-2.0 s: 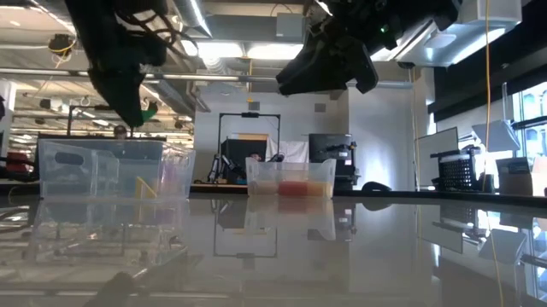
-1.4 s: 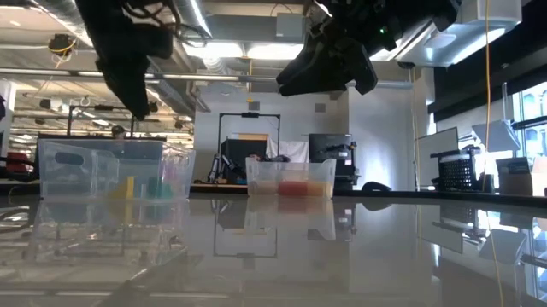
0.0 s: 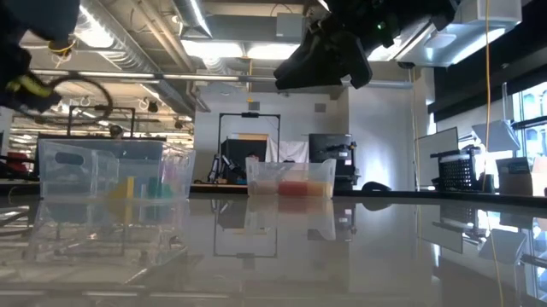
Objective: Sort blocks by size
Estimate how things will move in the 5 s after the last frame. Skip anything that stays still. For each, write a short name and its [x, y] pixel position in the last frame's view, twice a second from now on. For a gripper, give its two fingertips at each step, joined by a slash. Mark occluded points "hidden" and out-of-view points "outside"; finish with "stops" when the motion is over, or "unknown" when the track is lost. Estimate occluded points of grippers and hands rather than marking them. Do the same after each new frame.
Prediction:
yellow triangular block: hidden hidden hidden hidden hidden hidden [51, 196] [51, 196] [51, 196] [51, 196] [67, 195]
robot's left gripper: outside outside outside outside outside [20, 119]/[12, 116] [86, 108]/[85, 107] [97, 96]/[93, 79] [42, 126]/[35, 110] [48, 178]/[47, 179] [56, 196]/[56, 204]
robot's right gripper: [276, 88]/[274, 77] [274, 85]/[273, 75] [274, 85]/[273, 75] [274, 86]/[273, 76] [274, 86]/[273, 76] [274, 86]/[273, 75] [275, 86]/[273, 76] [275, 86]/[273, 76] [274, 102]/[271, 89] [273, 107]/[270, 94] [273, 106]/[270, 93]

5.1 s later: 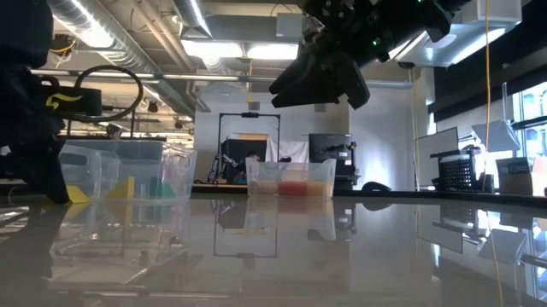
green triangular block: [161, 189] [163, 189] [163, 188] [165, 188] [172, 188] stops
yellow triangular block: [71, 195] [81, 197] [85, 197] [86, 197] [89, 197] [94, 190] [118, 154] [142, 118] [150, 188] stops
clear plastic bin: [119, 170] [121, 170] [122, 171] [124, 171] [132, 171] stops
robot's left gripper: [60, 198]/[59, 206] [61, 205]/[53, 209] [60, 185]/[44, 184] [95, 184]/[85, 187] [98, 200]/[86, 203] [97, 199]/[87, 202] [139, 112]/[131, 107] [159, 92]/[162, 91] [155, 115]/[162, 115] [175, 93]/[181, 86] [199, 74]/[206, 65]
robot's right gripper: [273, 106]/[270, 93] [273, 106]/[270, 93] [273, 107]/[270, 93] [272, 106]/[269, 93] [272, 106]/[269, 93] [272, 106]/[269, 94] [272, 106]/[269, 94] [272, 106]/[269, 94] [272, 106]/[270, 93] [372, 69]/[345, 74] outside

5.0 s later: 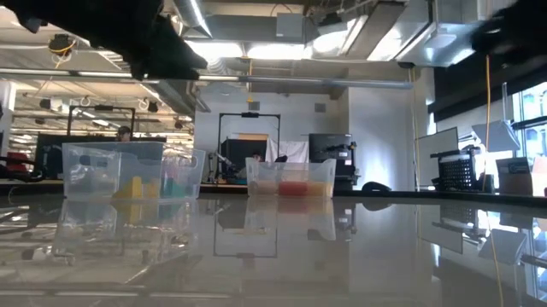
blue block: hidden hidden hidden hidden hidden hidden hidden hidden [248, 114] [206, 123] [185, 154]
robot's left gripper: [199, 74]/[206, 65] [218, 76]/[225, 67] [221, 77]/[229, 68] [221, 78]/[229, 70] [221, 79]/[229, 72] [221, 79]/[229, 72] [221, 79]/[229, 72] [216, 58]/[221, 49] [197, 54]/[200, 44] stops
robot's right gripper: outside outside outside outside outside outside outside [395, 160]/[379, 149] [246, 116]/[248, 110] [196, 131]/[202, 126] [181, 137]/[189, 131]

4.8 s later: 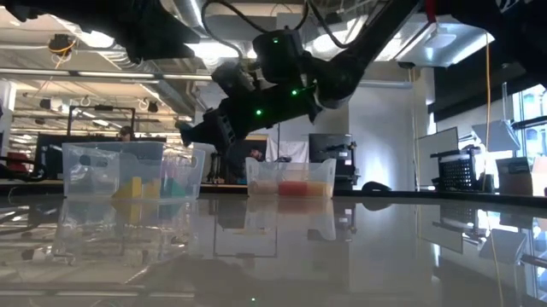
blue block: [185, 131] [185, 181] [180, 188] stops
robot's left gripper: [195, 52]/[199, 40] [195, 53]/[199, 41] [194, 56]/[198, 44] [194, 57]/[198, 45] [202, 58]/[206, 47] [214, 67]/[221, 57] [215, 71]/[221, 62] [215, 71]/[221, 62] [215, 71]/[221, 62] [212, 52]/[216, 40] [197, 10]/outside
robot's right gripper: [182, 137]/[189, 133] [181, 136]/[192, 127] [258, 85]/[253, 82] [442, 94]/[400, 94] outside outside outside outside outside outside [299, 124]/[296, 115]

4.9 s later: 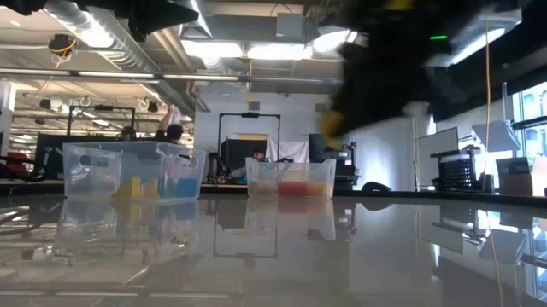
green triangular block: [174, 188] [174, 188] [174, 188] [171, 187] [166, 187] [162, 186] stops
yellow triangular block: [150, 188] [150, 188] [150, 188] [147, 189] [144, 189] [140, 189] stops
yellow block: [332, 129] [238, 107] [187, 111] [171, 133] [166, 157] [160, 181] [158, 190] stops
robot's left gripper: [199, 13]/outside [197, 9]/outside [197, 10]/outside [197, 16]/outside [197, 17]/outside [198, 21]/[199, 5] [214, 43]/[219, 30] [224, 65]/[232, 55] [226, 68]/[234, 59] stops
robot's right gripper: [335, 140]/[327, 130] [222, 98]/[228, 94] [173, 117]/[182, 112] [163, 124]/[178, 116] [210, 85]/[215, 73] [332, 59]/[313, 51] outside outside outside outside outside

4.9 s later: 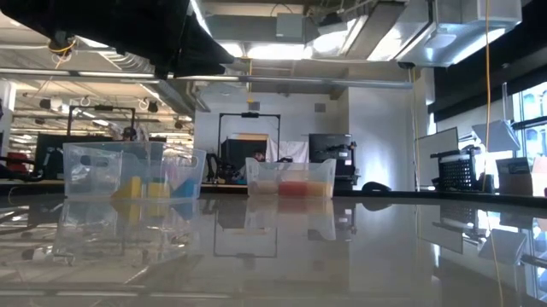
red block: hidden hidden hidden [312, 157] [274, 144] [210, 122] [177, 121] [171, 137] hidden hidden hidden
robot's left gripper: [225, 68]/[233, 59] [225, 71]/[232, 63] [220, 48]/[225, 35] [201, 10]/outside [185, 1]/outside outside outside outside outside [180, 2]/outside [179, 5]/outside
robot's right gripper: outside outside outside [388, 180]/[372, 172] [247, 141]/[247, 135] [204, 125]/[209, 121] [173, 124]/[180, 120] [166, 140]/[176, 135] [164, 142]/[178, 134] [182, 110]/[189, 102] [236, 62]/[234, 56]

